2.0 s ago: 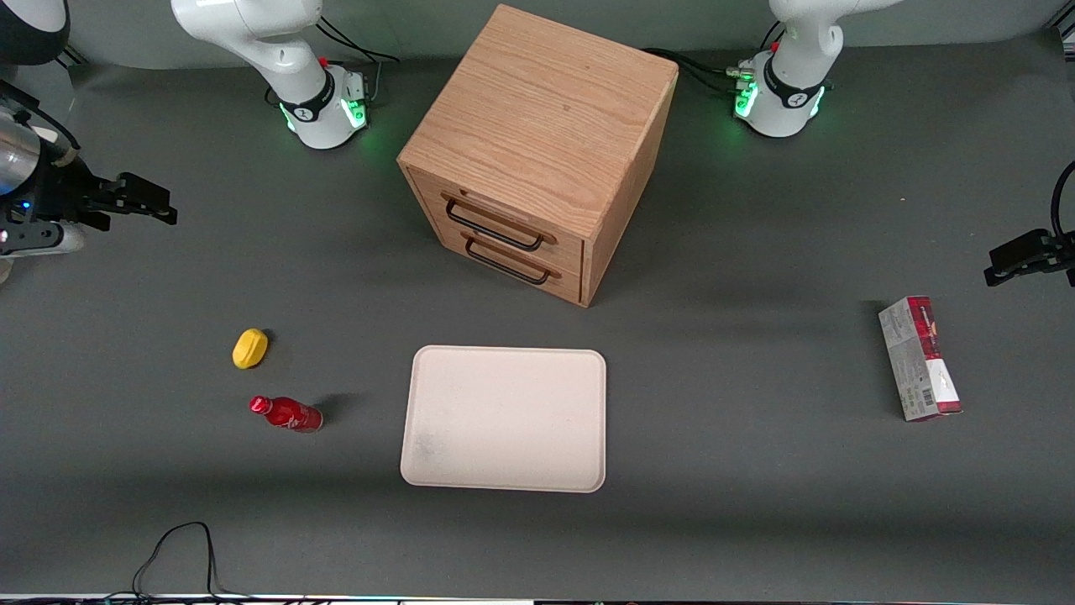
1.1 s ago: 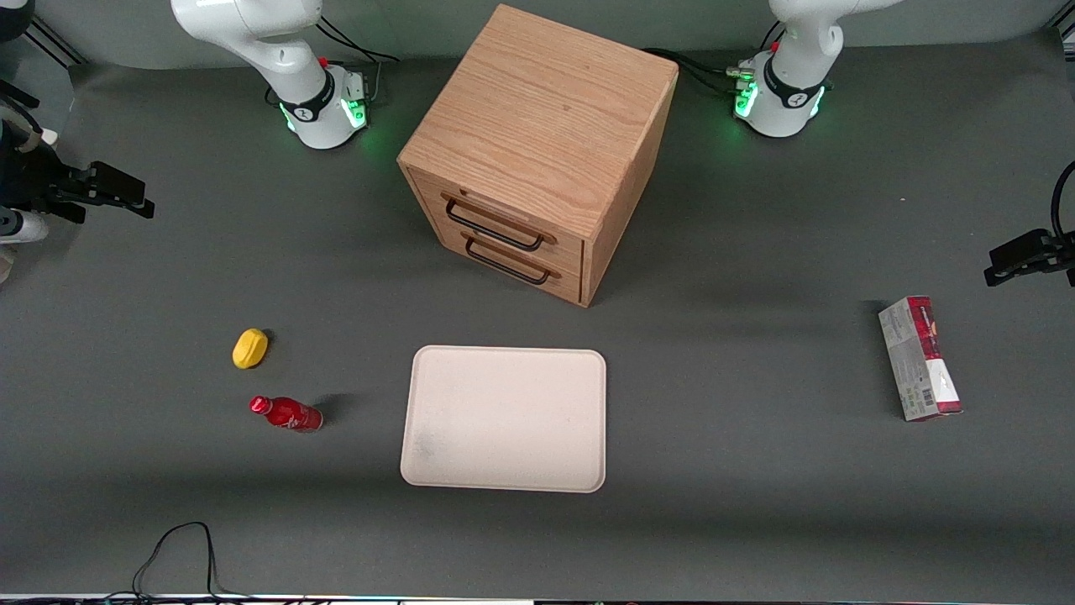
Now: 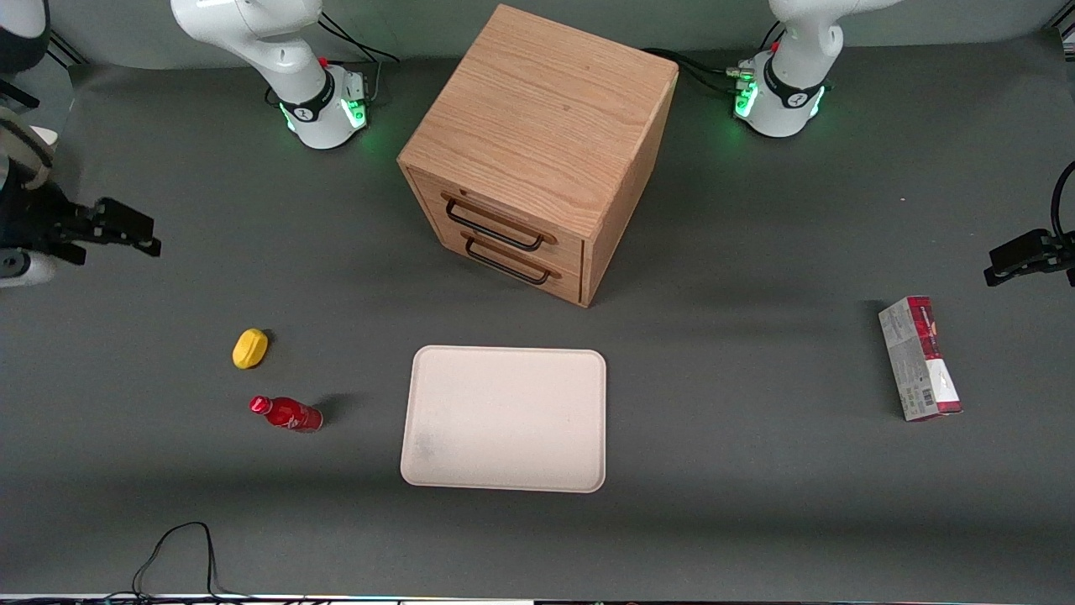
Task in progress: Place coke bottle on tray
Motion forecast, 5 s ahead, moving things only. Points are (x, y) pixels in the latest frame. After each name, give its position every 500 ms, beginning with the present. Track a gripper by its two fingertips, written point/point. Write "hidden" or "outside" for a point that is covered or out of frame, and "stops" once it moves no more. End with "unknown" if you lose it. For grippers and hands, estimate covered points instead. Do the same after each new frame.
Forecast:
red coke bottle: (289, 413) (289, 413) (289, 413) (289, 413) (289, 413) (289, 413) (289, 413) (289, 413) (272, 398) (239, 369) (204, 340)
gripper: (89, 260)/(157, 252) (124, 363)/(192, 355) (135, 368)/(201, 360) (198, 405)/(255, 399) (228, 412)/(279, 406) (233, 404)/(283, 399) (244, 406)/(280, 403) (256, 406)/(273, 404) (247, 400)/(264, 398) (195, 356)/(214, 353) (157, 326)/(178, 323)

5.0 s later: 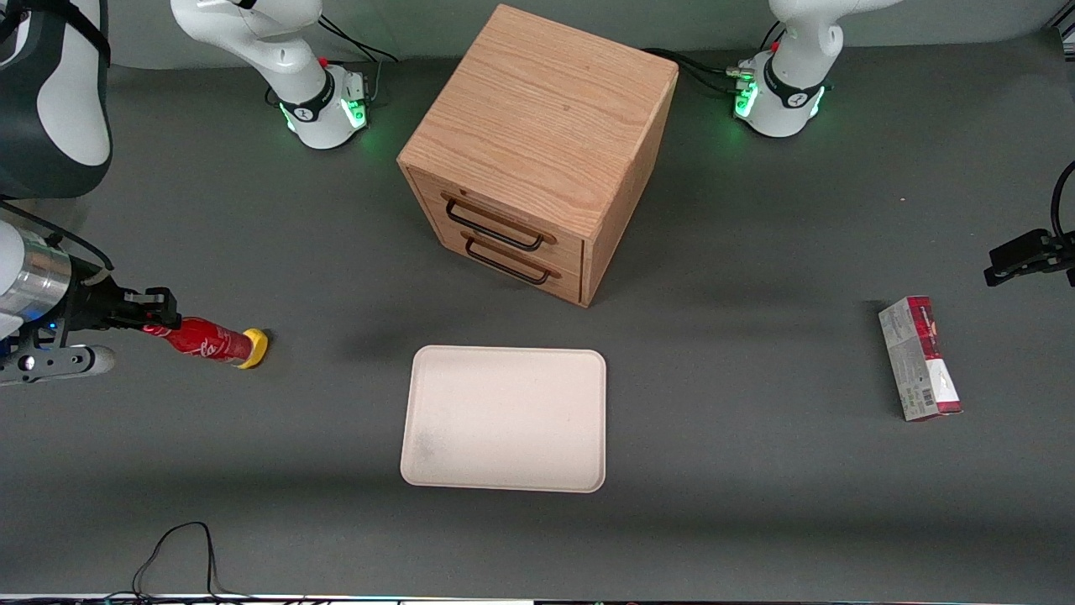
red coke bottle: (203, 339) (227, 336) (325, 371) (396, 422) (419, 433) (424, 438) stops
gripper: (157, 326)/(178, 323) (182, 320)/(203, 318) (305, 361)/(326, 363) (373, 409)/(391, 410) (395, 417)/(413, 418) (397, 427)/(414, 428) (383, 427)/(420, 430) (372, 427)/(425, 431) (364, 427)/(419, 434) (275, 370)/(339, 371) (165, 317)/(231, 310)

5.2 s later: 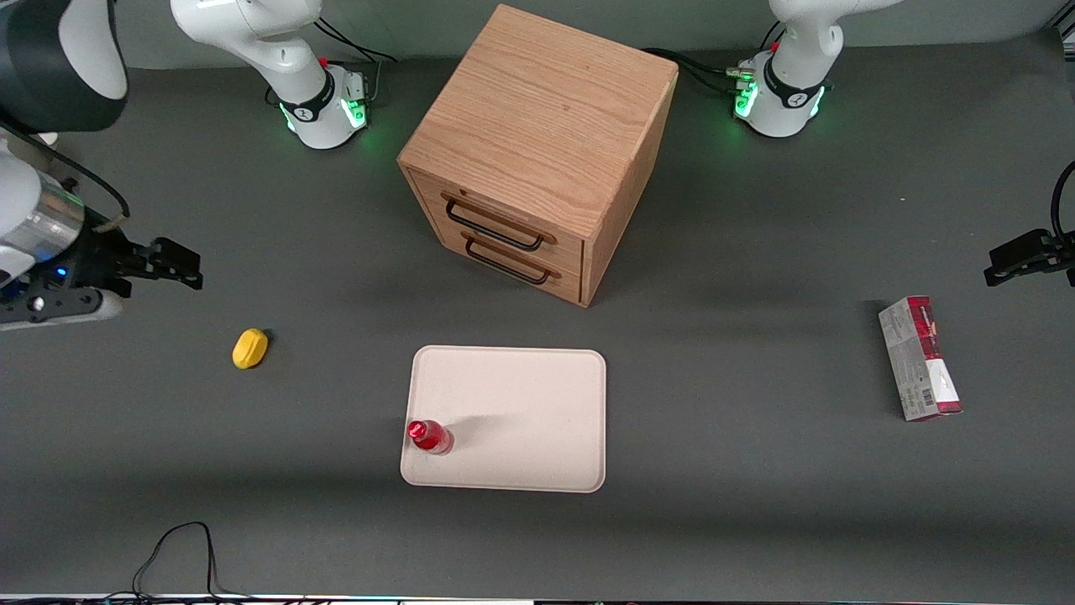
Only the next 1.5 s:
gripper: (134, 292)/(199, 285) (118, 281)/(181, 274) (112, 281)/(176, 273) (102, 276)/(165, 271)

